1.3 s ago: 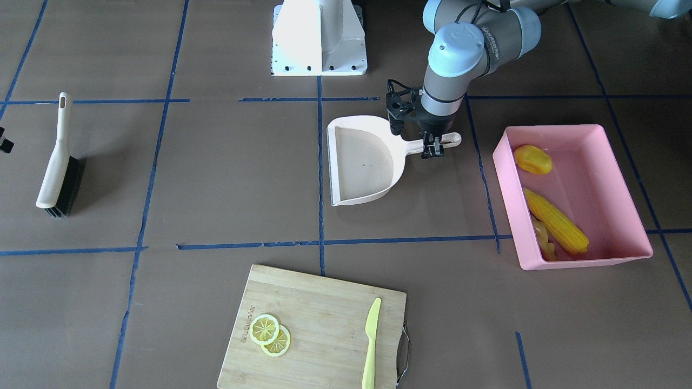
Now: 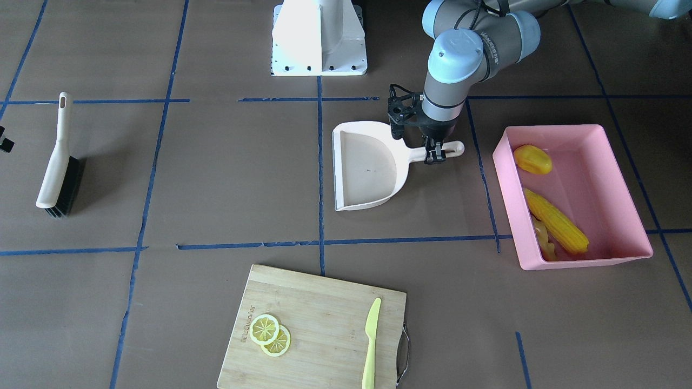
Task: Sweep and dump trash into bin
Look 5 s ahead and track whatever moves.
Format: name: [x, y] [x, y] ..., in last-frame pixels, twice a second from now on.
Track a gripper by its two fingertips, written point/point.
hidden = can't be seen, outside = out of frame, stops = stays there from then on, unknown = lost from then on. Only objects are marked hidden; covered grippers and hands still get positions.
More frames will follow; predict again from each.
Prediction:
robot's left gripper: [429, 162]/[427, 149] [432, 167]/[428, 144] [437, 168]/[428, 135] [526, 185]/[491, 157] [667, 193]/[612, 177] outside outside outside outside outside outside
robot's right gripper: [11, 148]/outside [11, 149]/outside [9, 149]/outside outside outside outside outside outside outside stops

